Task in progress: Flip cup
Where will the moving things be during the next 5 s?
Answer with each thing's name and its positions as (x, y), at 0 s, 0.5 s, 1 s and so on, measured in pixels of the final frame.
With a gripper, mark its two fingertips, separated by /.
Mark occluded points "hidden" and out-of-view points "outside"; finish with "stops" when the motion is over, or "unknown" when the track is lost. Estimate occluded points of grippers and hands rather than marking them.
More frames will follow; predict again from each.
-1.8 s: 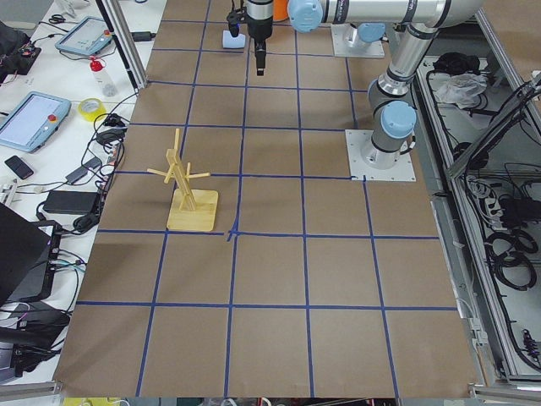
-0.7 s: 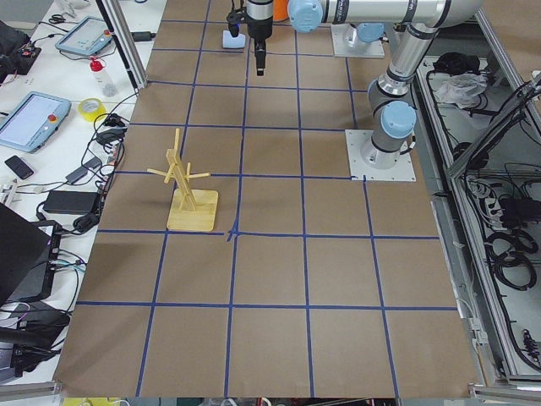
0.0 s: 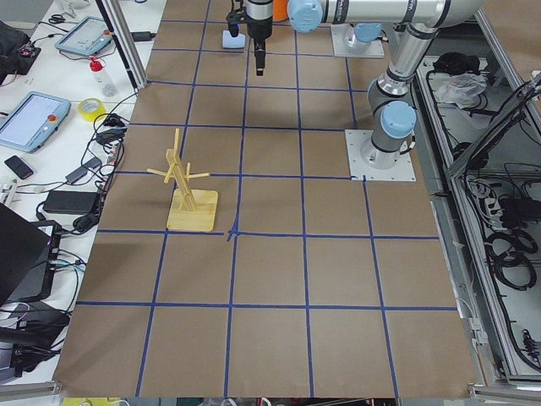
light blue cup: (233, 40) (233, 40) (233, 40) (233, 40) (234, 39) (234, 39) (234, 44) (233, 66) (237, 83) (238, 86) (240, 90)
left gripper: outside outside outside (223, 47)/(224, 34) (225, 47)/(226, 34) (227, 47)/(228, 35) (228, 51)/(232, 41) (228, 68)/(239, 64) (229, 80)/(245, 78) (230, 83)/(247, 82) (232, 86)/(249, 86)
right gripper: (260, 76)/(261, 69) (260, 76)/(261, 69) (260, 76)/(261, 69) (260, 76)/(261, 69) (259, 76)/(260, 69) (258, 77)/(259, 69) (256, 80)/(257, 73) (250, 93)/(252, 86) stops

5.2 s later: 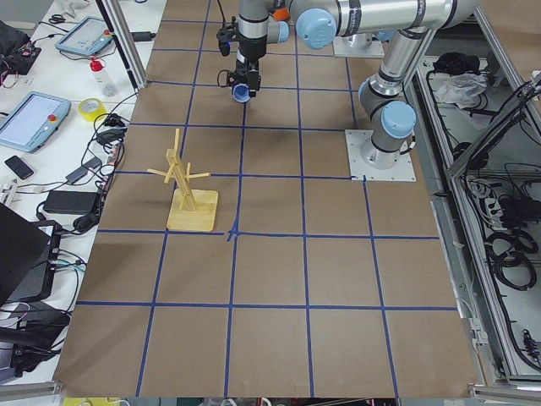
light blue cup: (241, 91) (241, 93) (240, 93) (239, 92) (239, 92) (239, 92) (239, 92) (238, 92) (233, 91) (218, 99) (202, 108)
left gripper: (232, 88)/(249, 88) (230, 86)/(252, 86) (230, 75)/(252, 74) (232, 59)/(251, 55) outside outside outside outside outside outside outside
right gripper: (253, 96)/(254, 89) (254, 96)/(256, 88) (254, 97)/(256, 89) (254, 98)/(256, 91) (248, 99)/(249, 92) (239, 98)/(240, 92) (235, 100)/(236, 96) (233, 99)/(234, 96) (230, 92)/(231, 90) (215, 96)/(216, 94) (200, 100)/(201, 98)

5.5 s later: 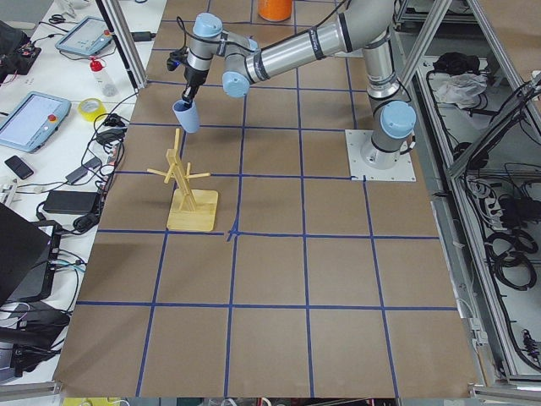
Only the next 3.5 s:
light blue cup: (187, 117) (192, 123) (196, 130) (201, 137) stops
right gripper: (185, 104)/(187, 101) (188, 112)/(190, 109) (191, 120)/(194, 116) (194, 128)/(197, 123) (213, 103)/(215, 98) (232, 84)/(233, 78) (247, 77)/(249, 70) (257, 73)/(259, 66)

